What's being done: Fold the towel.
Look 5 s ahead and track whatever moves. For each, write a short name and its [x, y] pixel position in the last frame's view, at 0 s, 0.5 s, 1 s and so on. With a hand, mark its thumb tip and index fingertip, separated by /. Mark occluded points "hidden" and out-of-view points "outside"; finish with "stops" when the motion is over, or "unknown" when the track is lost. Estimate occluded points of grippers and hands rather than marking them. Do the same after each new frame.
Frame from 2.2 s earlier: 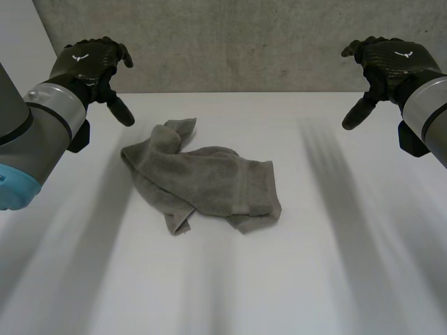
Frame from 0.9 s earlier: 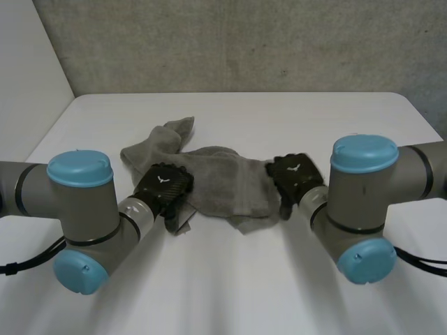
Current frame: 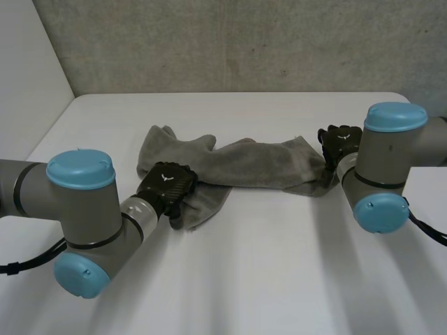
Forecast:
gray towel: [223, 171] [224, 168] [219, 161] [188, 174] [194, 178] [200, 183] [202, 185] [200, 185] [199, 173] [204, 160] [227, 142]
left robot hand: [176, 225]/[191, 191] [184, 208]/[194, 190] [171, 141]/[179, 125] [121, 107]/[131, 79] [117, 112]/[127, 86] [113, 118]/[123, 92] [113, 122]/[121, 98] [114, 124]/[120, 104] [113, 112]/[115, 91] [112, 101]/[112, 79] [119, 125]/[125, 104]
right robot hand: [325, 183]/[321, 141] [312, 207]/[299, 159] [305, 211]/[292, 177] [289, 217]/[274, 181] [297, 205]/[281, 174] [305, 193]/[288, 166] [307, 207]/[291, 181] [307, 239]/[291, 211] [321, 199]/[308, 178] [340, 145]/[326, 131] [335, 114]/[320, 101]

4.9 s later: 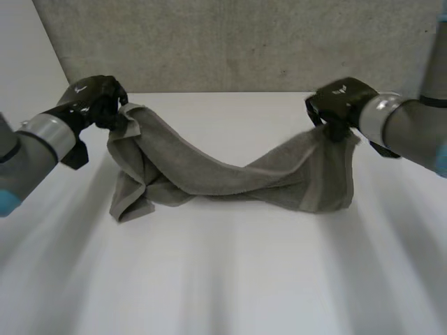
gray towel: [230, 170] [213, 29] [220, 164] [218, 166] [214, 170] [212, 175] [212, 175] [214, 172] [216, 162] [233, 147] [224, 81]
left robot hand: [119, 125]/[125, 104] outside [131, 161]/[140, 141] [124, 187]/[128, 156] [133, 179]/[139, 149] [126, 215]/[129, 186] [103, 219]/[103, 189] [109, 210]/[110, 184] [112, 179]/[114, 156] [80, 84]/[92, 65] outside
right robot hand: [335, 137]/[318, 124] [332, 24]/[327, 7] [321, 185]/[305, 163] [322, 189]/[307, 167] [318, 199]/[305, 176] [318, 203]/[304, 181] [318, 206]/[304, 185] [322, 195]/[308, 173] [332, 168]/[318, 146] [372, 96]/[356, 74] outside

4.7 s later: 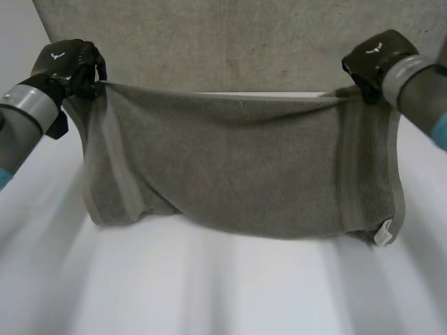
gray towel: [244, 162] [210, 27] [224, 111] [231, 147] [232, 148] [231, 145] [239, 154] [247, 168] [247, 174] stops
left robot hand: [94, 94]/[103, 79] outside [120, 147]/[126, 133] [120, 148]/[125, 134] [120, 148]/[125, 134] [119, 147]/[124, 133] [114, 147]/[119, 135] [112, 148]/[119, 138] [123, 151]/[131, 132] [141, 159]/[149, 119] [137, 170]/[146, 129]
right robot hand: [370, 100]/[353, 78] outside [334, 184]/[323, 166] [331, 196]/[319, 169] [333, 197]/[320, 169] [337, 187]/[326, 164] [371, 181]/[358, 165] [395, 168]/[380, 158] [375, 153]/[362, 135] [356, 158]/[345, 119] [365, 170]/[354, 136]

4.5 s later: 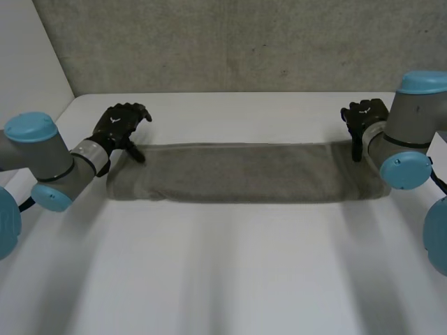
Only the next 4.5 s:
gray towel: [249, 172] [248, 173] [248, 173] [248, 173] [297, 176] [247, 180] [247, 180] [238, 181] [228, 182] [223, 182]
left robot hand: [141, 159]/[149, 119] [137, 170]/[146, 129] [134, 180]/[142, 139] [130, 191]/[138, 149] [126, 181]/[133, 137] [126, 184]/[135, 140] [133, 187]/[142, 142] [152, 176]/[160, 129] [170, 164]/[178, 116] [181, 158]/[189, 107]
right robot hand: [356, 158]/[345, 119] [365, 170]/[354, 136] [373, 181]/[363, 154] [382, 192]/[372, 172] [434, 140]/[432, 119] [207, 188]/[186, 161] [314, 200]/[295, 166] [297, 196]/[277, 153] [279, 191]/[260, 140] [269, 188]/[249, 133]

